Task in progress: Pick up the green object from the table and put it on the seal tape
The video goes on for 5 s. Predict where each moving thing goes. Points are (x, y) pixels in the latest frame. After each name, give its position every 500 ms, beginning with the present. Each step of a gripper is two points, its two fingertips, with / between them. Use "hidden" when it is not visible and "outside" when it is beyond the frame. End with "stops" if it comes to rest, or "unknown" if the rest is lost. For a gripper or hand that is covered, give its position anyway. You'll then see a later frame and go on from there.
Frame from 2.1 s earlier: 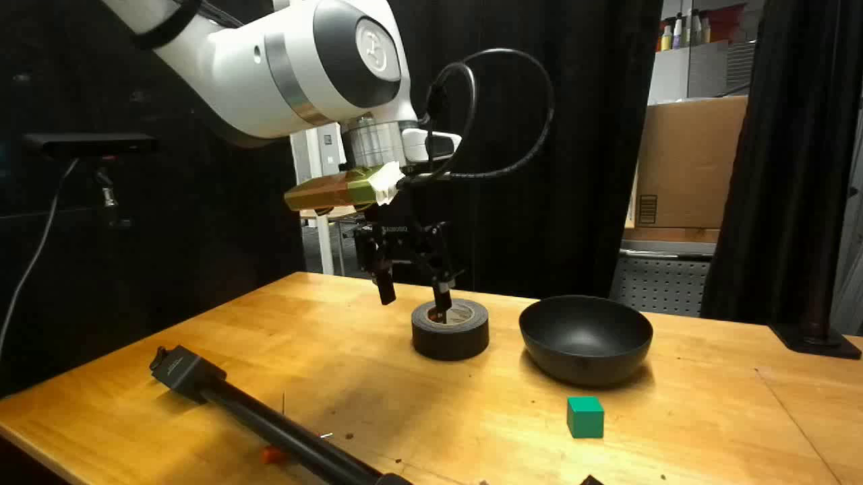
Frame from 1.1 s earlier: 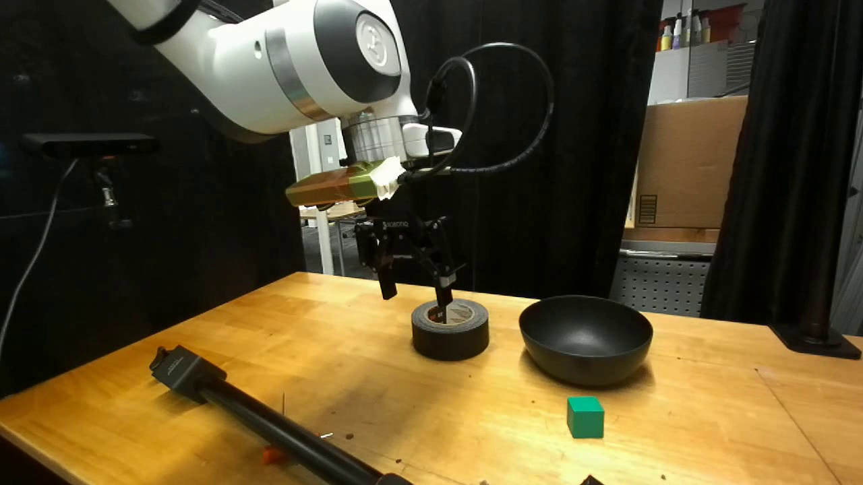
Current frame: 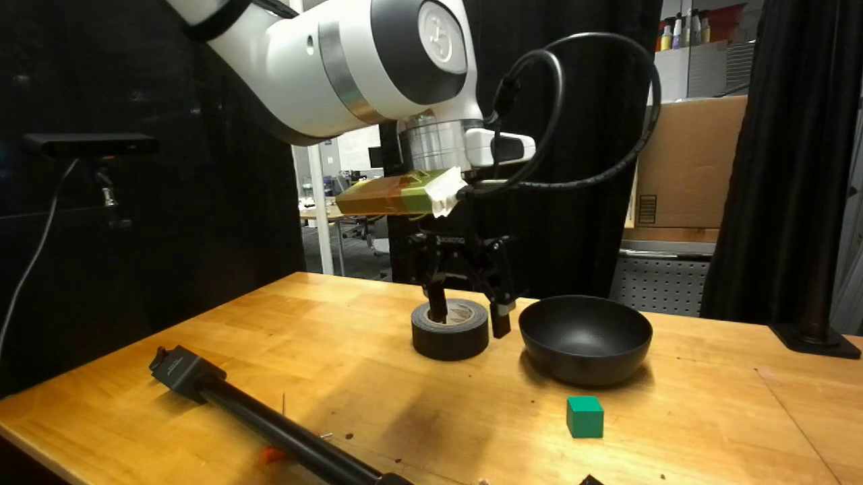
gripper: (502, 333)/(443, 318) (540, 337)/(476, 321) (579, 341)/(512, 325) (613, 358)/(540, 335) (596, 375)/(526, 349) (595, 403)/(525, 368) (608, 424)/(536, 382) (612, 420)/(538, 380) (615, 420)/(540, 382) (605, 426)/(550, 397) (586, 420)/(564, 409)

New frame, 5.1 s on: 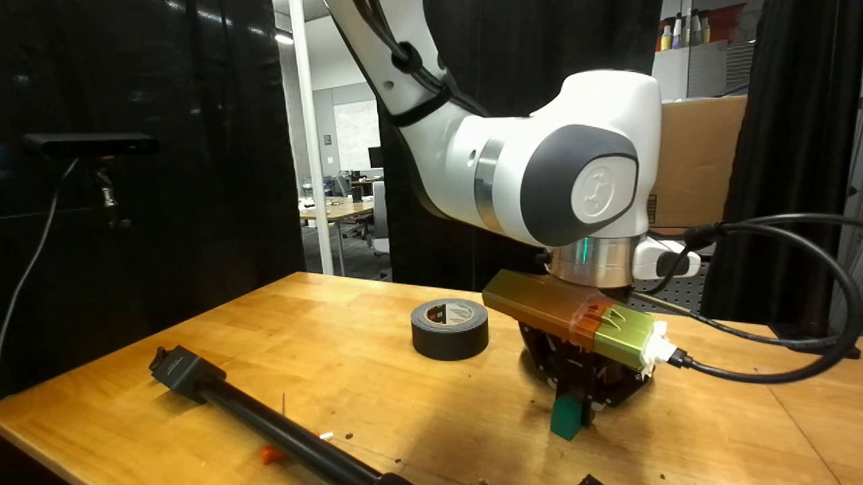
green cube: (568, 416) (561, 413) (523, 370) (478, 316) (453, 299) (445, 294) (449, 303) (453, 313) stops
black bowl: (585, 339) (583, 338) (577, 336) (570, 333) stops
gripper: (586, 420)/(564, 409) (582, 418)/(560, 407) (543, 374)/(523, 368) (489, 313)/(472, 313) (465, 298)/(449, 299) (456, 292)/(441, 294) (460, 305)/(445, 306) (464, 314)/(450, 315) (465, 318)/(450, 319) stops

